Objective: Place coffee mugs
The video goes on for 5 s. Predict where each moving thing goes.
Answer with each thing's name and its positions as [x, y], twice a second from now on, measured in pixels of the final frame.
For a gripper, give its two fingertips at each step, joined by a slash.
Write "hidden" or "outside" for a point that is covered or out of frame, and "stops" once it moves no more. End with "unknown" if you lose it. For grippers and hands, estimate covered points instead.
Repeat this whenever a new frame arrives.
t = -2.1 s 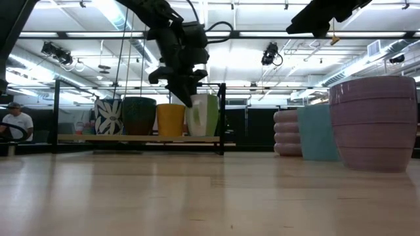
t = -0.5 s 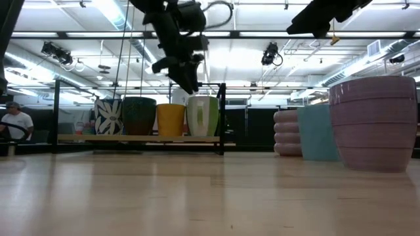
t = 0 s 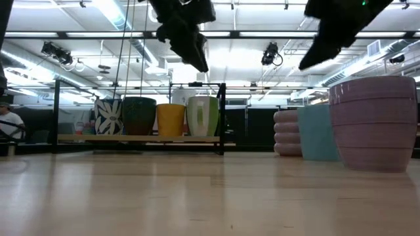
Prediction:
light blue mug: [322, 132] [322, 132] [322, 132] [319, 132] [305, 132] [283, 131] [270, 130] [267, 130] [259, 130] [251, 129] [247, 129]
robot's left gripper: [208, 71]/[204, 71] [228, 53]/[227, 50] [237, 81]/[236, 79] [227, 103]/[226, 101] [226, 119]/[226, 117] [225, 120]/[225, 119] [219, 124]/[218, 123] [218, 114]/[218, 111] [215, 102]/[214, 97] [215, 92]/[214, 87] [234, 68]/[230, 64]
robot's right gripper: [301, 65]/[300, 69] [327, 85]/[326, 89] [335, 101]/[337, 99] [337, 118]/[339, 117] [322, 125]/[324, 126] [296, 128]/[297, 133] [297, 112]/[298, 118] [291, 127]/[292, 131] [270, 125]/[270, 132] [289, 106]/[289, 112] [294, 100]/[293, 105]

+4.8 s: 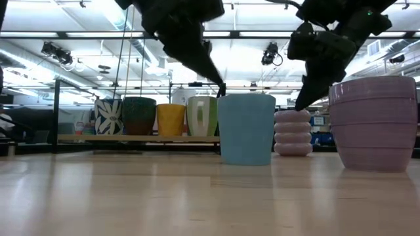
robot's left gripper: [222, 83]/[218, 79] [241, 56]/[238, 50] [222, 51]/[212, 37] [233, 78]/[228, 66] [226, 101]/[226, 97] [215, 107]/[218, 109] [211, 104]/[212, 104] [215, 97]/[217, 91] [224, 114]/[228, 110] [211, 119]/[215, 120] [205, 100]/[206, 96]
robot's right gripper: [296, 104]/[295, 109] [273, 94]/[272, 99] [256, 110]/[257, 111] [252, 118]/[252, 119] [269, 124]/[267, 125] [277, 119]/[273, 123] [279, 117]/[276, 120] [260, 116]/[260, 117] [260, 113]/[259, 115] [270, 114]/[268, 117] [280, 101]/[278, 104]

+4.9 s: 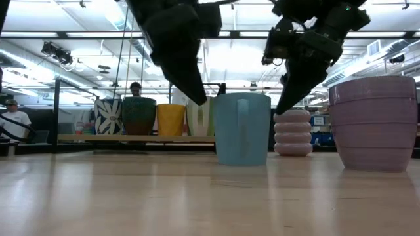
light blue mug: [242, 129] [242, 129] [242, 129] [242, 129] [235, 129] [190, 113] [170, 106] [166, 108] [167, 114] [168, 116] [169, 117]
robot's left gripper: [202, 105]/[204, 102] [221, 75]/[222, 68] [240, 72]/[239, 68] [237, 95]/[231, 95] [231, 111]/[228, 112] [186, 99]/[184, 99] [163, 90]/[161, 90] [159, 98]/[157, 98] [161, 101]/[159, 101] [164, 108]/[162, 108] [165, 108]/[160, 110]
robot's right gripper: [279, 109]/[277, 113] [285, 75]/[284, 78] [290, 80]/[290, 83] [292, 77]/[291, 81] [291, 71]/[290, 75] [292, 72]/[291, 76] [290, 69]/[288, 73] [286, 65]/[285, 70] [285, 63]/[284, 68] stops

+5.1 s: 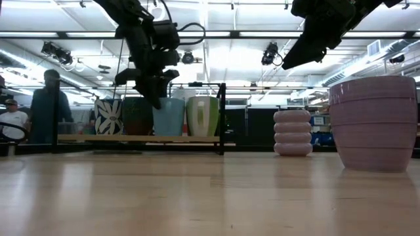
pink ribbed bubble mug: [293, 133] [293, 133] [293, 133] [293, 133] [293, 133] [293, 133] [293, 133] [294, 133] [296, 132] [289, 129] [284, 118]
robot's left gripper: [166, 108]/[160, 110] [167, 98]/[160, 100] [167, 90]/[164, 89] [169, 96]/[166, 95] [197, 76]/[195, 74] [209, 64]/[209, 59] [195, 73]/[195, 68] [182, 80]/[182, 75] [158, 79]/[153, 73] [171, 87]/[166, 81] [189, 76]/[185, 69]
robot's right gripper: [284, 62]/[283, 67] [284, 63]/[283, 68] [283, 64]/[282, 69] [282, 65]/[281, 69] [293, 86]/[293, 87] [291, 103]/[292, 102] [285, 109]/[286, 108] [292, 118]/[291, 118] [295, 119]/[295, 119] [299, 115]/[297, 115] [299, 96]/[295, 96]

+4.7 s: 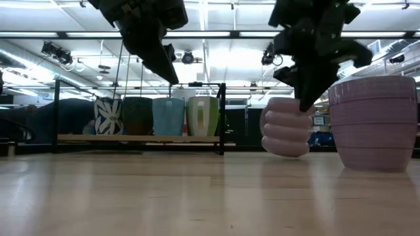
pink ribbed bubble mug: [287, 127] [283, 111] [279, 95] [276, 87] [274, 81] [267, 90] [261, 99] [255, 108] [235, 112] [228, 104] [208, 102]
robot's left gripper: [176, 84]/[172, 77] [203, 79]/[199, 73] [217, 92]/[217, 86] [231, 78]/[226, 64] [246, 80]/[240, 67] [244, 78]/[242, 74] [243, 76]/[241, 72] [241, 80]/[240, 76] [236, 84]/[235, 81] [230, 74]/[230, 71] [198, 72]/[198, 69]
robot's right gripper: [301, 109]/[298, 110] [296, 85]/[291, 86] [311, 72]/[305, 73] [311, 58]/[305, 59] [312, 59]/[305, 60] [310, 64]/[301, 65] [307, 59]/[287, 63] [312, 54]/[295, 58] [300, 35]/[289, 41] [299, 55]/[289, 60] [292, 58]/[282, 63]

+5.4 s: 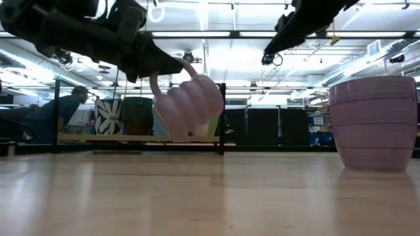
pink ribbed bubble mug: [188, 102] [191, 104] [195, 106] [202, 109] [216, 115] [229, 121] [235, 123] [241, 125] stops
robot's left gripper: [182, 69]/[183, 67] [183, 66]/[184, 64] [187, 65]/[188, 63] [189, 74]/[191, 70] [188, 89]/[189, 86] [184, 116]/[187, 108] [192, 111]/[196, 107] [196, 94]/[202, 90] [212, 92]/[217, 84] [228, 105]/[234, 101] [225, 111]/[228, 109]
robot's right gripper: [274, 47]/[267, 53] [247, 68]/[241, 73] [229, 89]/[221, 92] [231, 102]/[228, 102] [241, 101]/[238, 102] [260, 104]/[256, 104] [264, 108]/[261, 108] [267, 101]/[264, 101] [268, 100]/[264, 100] [267, 100]/[264, 100] [265, 98]/[260, 98]

